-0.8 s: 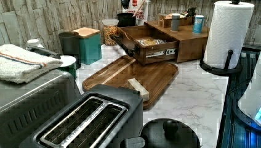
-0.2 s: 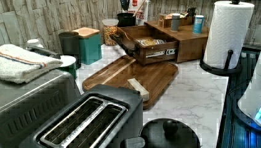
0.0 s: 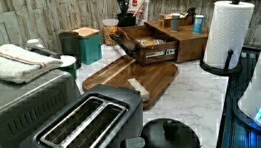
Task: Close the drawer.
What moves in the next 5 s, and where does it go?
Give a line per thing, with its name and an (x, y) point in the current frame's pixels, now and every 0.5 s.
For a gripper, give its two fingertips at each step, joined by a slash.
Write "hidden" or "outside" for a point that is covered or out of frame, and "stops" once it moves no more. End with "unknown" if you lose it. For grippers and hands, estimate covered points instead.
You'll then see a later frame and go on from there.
wooden drawer with black handle: (146, 44) (146, 44) (146, 44) (146, 44) (146, 44) (146, 44) (151, 43) (160, 42) (172, 41) (177, 41) (177, 41)
black robot gripper: (125, 16)/(124, 15) (123, 33)/(121, 32) (117, 38)/(115, 37) (113, 45)/(111, 44) (114, 51)/(112, 50) (117, 51)/(115, 50) (123, 48)/(121, 47) (131, 46)/(130, 44) (143, 44)/(142, 43) (149, 43)/(147, 42) (149, 44)/(147, 43)

